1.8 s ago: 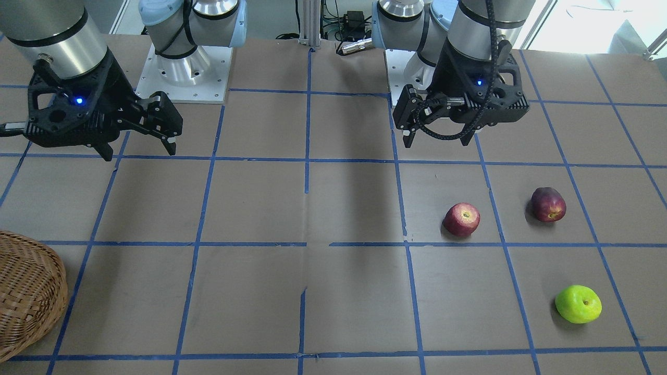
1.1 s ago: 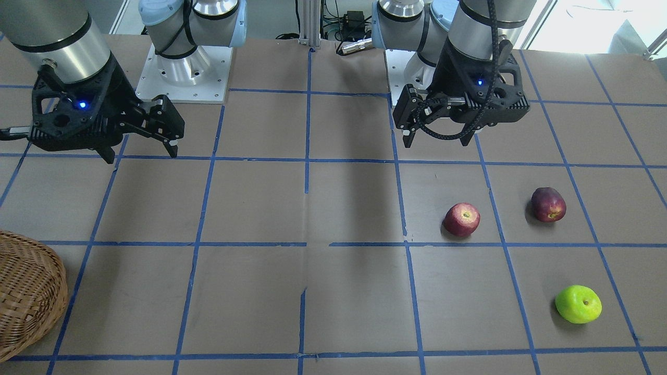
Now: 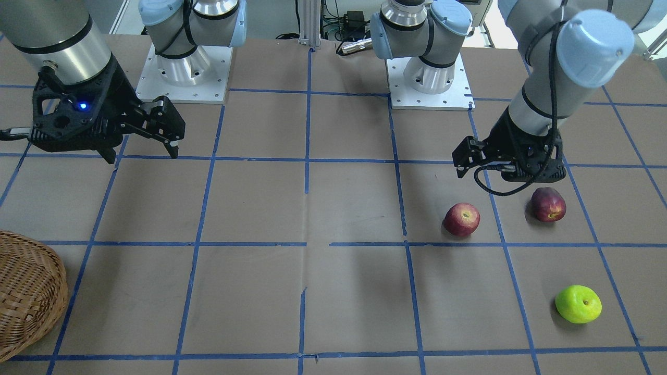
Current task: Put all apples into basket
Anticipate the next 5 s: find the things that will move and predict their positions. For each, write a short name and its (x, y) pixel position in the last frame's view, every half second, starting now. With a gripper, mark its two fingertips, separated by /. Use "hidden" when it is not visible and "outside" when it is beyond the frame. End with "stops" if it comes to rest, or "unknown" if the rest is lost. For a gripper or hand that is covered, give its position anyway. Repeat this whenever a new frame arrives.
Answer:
red apple: (462, 220) (462, 220) (459, 220) (424, 226) (389, 231) (357, 234) (330, 234) (303, 234) stops
robot's left gripper: (503, 176)/(460, 174) (497, 207)/(461, 205) (480, 219)/(446, 216) (472, 222)/(445, 221) (428, 232)/(399, 237) (342, 226)/(312, 232) (320, 225)/(289, 229) (338, 221)/(299, 227) (450, 215)/(412, 221) (547, 204)/(508, 205) (570, 206)/(533, 201)
robot's right gripper: (173, 154)/(115, 158) (173, 153)/(115, 158) (173, 153)/(115, 158) (173, 153)/(115, 157) (173, 152)/(115, 157) (173, 150)/(115, 155) (173, 145)/(115, 153) (170, 146)/(111, 155) (210, 173)/(160, 177) (303, 199)/(261, 200) (326, 217)/(288, 218)

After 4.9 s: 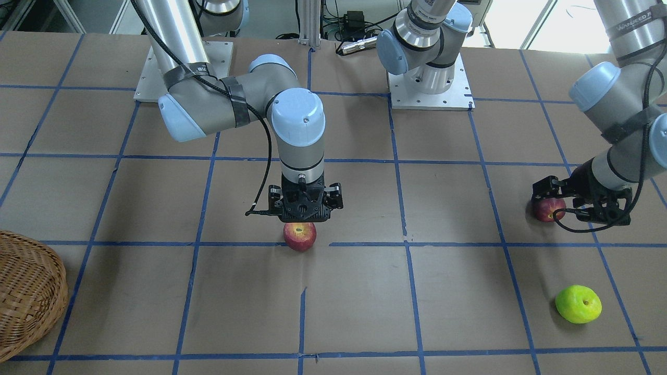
red apple: (300, 234) (300, 234) (300, 234) (259, 239) (217, 243) hidden hidden hidden hidden hidden (1, 330)
dark purple-red apple: (547, 205) (547, 205) (547, 205) (518, 218) (477, 232) (409, 233) (341, 234) (285, 236) stops
robot's left gripper: (570, 204)/(534, 200) (565, 206)/(529, 199) (556, 208)/(526, 202) (548, 215)/(517, 212) (454, 231)/(424, 236) (338, 219)/(308, 227) (320, 218)/(287, 226) (358, 223)/(321, 236) (466, 242)/(427, 250) (563, 268)/(521, 269) (617, 302)/(573, 295)
robot's right gripper: (325, 214)/(287, 215) (318, 224)/(280, 226) (317, 231)/(280, 233) (306, 232)/(275, 235) (159, 243)/(121, 246) outside outside outside (122, 239)/(72, 250) (271, 208)/(229, 214) (302, 220)/(264, 226)

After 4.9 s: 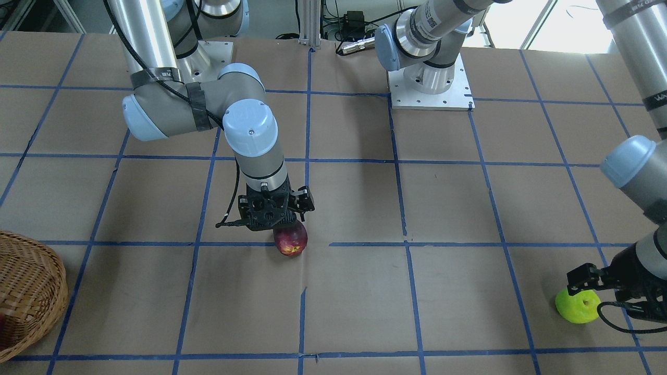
dark purple-red apple: (290, 236) (265, 247) (240, 258) (216, 269) hidden hidden hidden hidden hidden hidden hidden
green apple: (577, 304) (575, 298) (573, 292) (570, 286) (470, 266) (375, 246) (335, 238) (301, 231) stops
robot's left gripper: (614, 297)/(570, 291) (603, 314)/(562, 305) (592, 310)/(556, 302) (559, 285)/(524, 283) (442, 255)/(406, 262) (335, 231)/(302, 240) (316, 224)/(284, 230) (334, 229)/(295, 237) (399, 179)/(353, 184) (444, 124)/(396, 126) (468, 135)/(418, 136)
robot's right gripper: (300, 218)/(262, 223) (305, 231)/(269, 237) (298, 246)/(267, 251) (174, 274)/(134, 277) outside outside outside outside (116, 255)/(67, 266) (262, 248)/(218, 252) (314, 239)/(275, 238)

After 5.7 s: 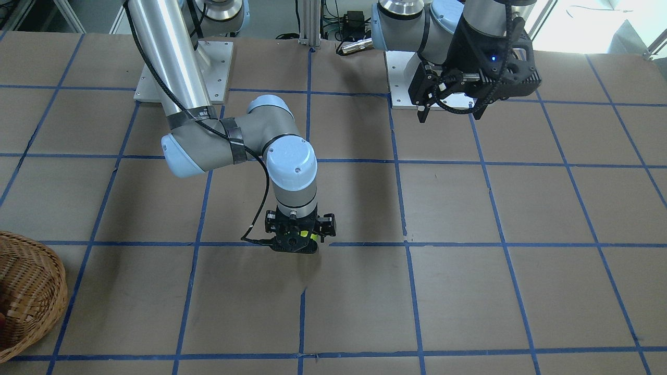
green apple: (302, 233) (280, 242) (212, 257) (118, 274) (23, 291) (18, 288) (20, 283) stops
robot's right gripper: (319, 238)/(282, 235) (311, 241)/(278, 241) (196, 265)/(154, 271) (43, 280)/outside (26, 288)/outside (20, 276)/outside (160, 208)/(102, 215) (194, 142)/(137, 145) (164, 149)/(106, 151) (158, 153)/(99, 155) (158, 153)/(99, 155)

